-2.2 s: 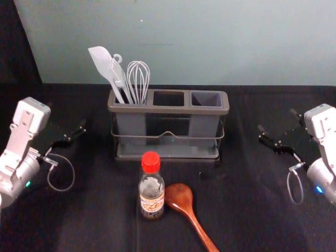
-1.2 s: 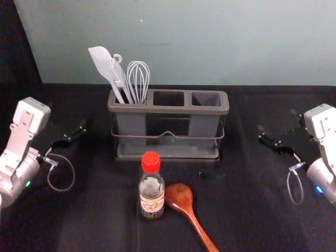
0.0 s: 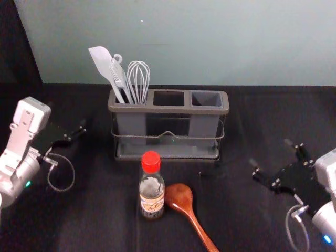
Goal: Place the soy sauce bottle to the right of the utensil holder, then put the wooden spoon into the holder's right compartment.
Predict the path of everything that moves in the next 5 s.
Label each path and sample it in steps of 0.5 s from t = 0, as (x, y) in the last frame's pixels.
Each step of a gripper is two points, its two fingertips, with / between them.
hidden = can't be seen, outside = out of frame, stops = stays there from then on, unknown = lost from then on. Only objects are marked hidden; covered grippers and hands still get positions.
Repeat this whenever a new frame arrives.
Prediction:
soy sauce bottle with red cap: (152, 187) (152, 187) (152, 187) (152, 187) (152, 187) (152, 187) (152, 187) (151, 183) (194, 164) (245, 156) (252, 144)
robot's right gripper: (256, 162)/(287, 143) (221, 179)/(252, 156) (189, 188)/(220, 162) (163, 190)/(193, 161) (143, 184)/(172, 155) (131, 177)/(160, 148) (133, 167)/(150, 150) (137, 158)/(148, 147) (183, 135)/(195, 125) (246, 129)/(258, 121) (261, 110)/(272, 104)

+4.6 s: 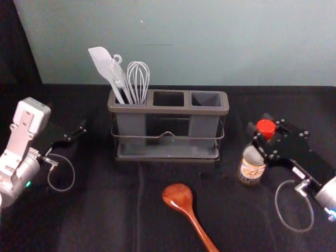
soy sauce bottle with red cap: (256, 154) (251, 142) (247, 130) (244, 126) (241, 124) (240, 124) stops
robot's right gripper: (252, 127)/(264, 119) (258, 108)/(270, 101) (247, 102)/(258, 96) (244, 95)/(255, 90) (242, 95)/(253, 91) (241, 96)/(256, 90) (243, 92)/(271, 81) (237, 105)/(269, 88) (202, 143)/(232, 123) (185, 167)/(213, 149) (183, 169)/(212, 151)

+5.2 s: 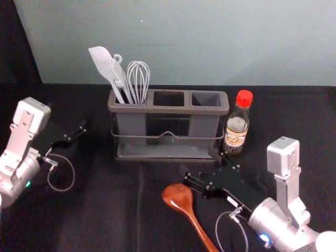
wooden spoon: (189, 213) (189, 213) (189, 213) (189, 213) (189, 213) (189, 213) (189, 213) (189, 213) (189, 213) (191, 210) (197, 203)
robot's right gripper: (183, 169)/(212, 151) (176, 182)/(205, 161) (174, 194)/(203, 172) (170, 200)/(198, 179) (166, 205)/(194, 184) (166, 208)/(193, 187) (164, 205)/(191, 184) (163, 204)/(190, 184) (164, 204)/(190, 184) (166, 203)/(189, 185) (171, 192)/(195, 174)

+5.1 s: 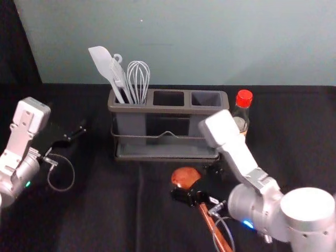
wooden spoon: (199, 201) (223, 186) (247, 165) (254, 157) (254, 157) (245, 125) (236, 74) (226, 50) (216, 50) (207, 53) (207, 71)
robot's right gripper: (174, 188)/(199, 170) (197, 166)/(224, 147) (224, 144)/(257, 124) (233, 138)/(268, 118) (233, 137)/(268, 118) (223, 109)/(258, 88) (220, 56)/(258, 34) (208, 30)/(244, 9) (197, 21)/(230, 1) (193, 35)/(225, 18) (195, 54)/(225, 38)

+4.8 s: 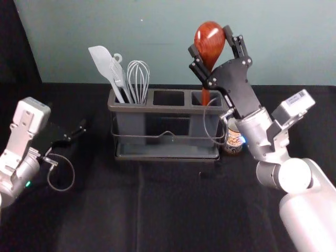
wooden spoon: (207, 65) (206, 81) (207, 96) (210, 95) (213, 95) stops
robot's right gripper: (195, 47)/(225, 30) (194, 62)/(223, 46) (193, 67)/(224, 50) (194, 66)/(229, 48) (202, 48)/(241, 28) (218, 46)/(262, 23) (261, 37)/(309, 15) (288, 64)/(331, 49) (290, 94)/(327, 82) (281, 107)/(313, 95) (266, 109)/(297, 96)

